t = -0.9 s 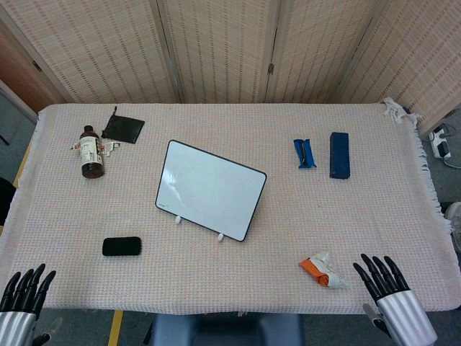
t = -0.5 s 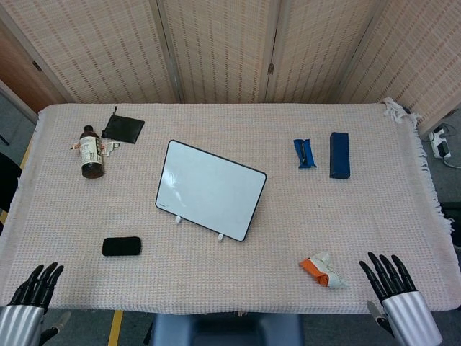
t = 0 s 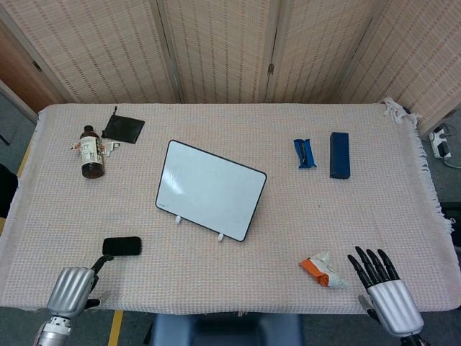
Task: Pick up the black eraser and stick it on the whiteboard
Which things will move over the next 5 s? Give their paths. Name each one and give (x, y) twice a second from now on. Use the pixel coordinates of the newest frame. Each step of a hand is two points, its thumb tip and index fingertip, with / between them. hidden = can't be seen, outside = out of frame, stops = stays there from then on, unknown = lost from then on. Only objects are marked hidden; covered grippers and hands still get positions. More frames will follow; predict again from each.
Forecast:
black eraser: (122, 247) (122, 247) (122, 247) (122, 247) (122, 248) (130, 231) (185, 214) (214, 204) (220, 202) stops
left robot hand: (109, 292)/(112, 257) (120, 271)/(127, 232) (124, 262)/(128, 230) (124, 258)/(127, 232) (123, 259)/(124, 237) (130, 243)/(132, 221) (181, 225)/(188, 205) (208, 215)/(219, 195) (215, 216)/(229, 188) (205, 222)/(219, 188) (194, 226)/(206, 191)
right robot hand: (360, 296)/(349, 255) (358, 293)/(346, 252) (358, 292)/(346, 250) (357, 292)/(346, 249) (357, 292)/(346, 249) (358, 292)/(347, 249) (367, 288)/(361, 245) (375, 285)/(372, 241) (379, 284)/(378, 240) (377, 287)/(375, 242) (375, 288)/(371, 244)

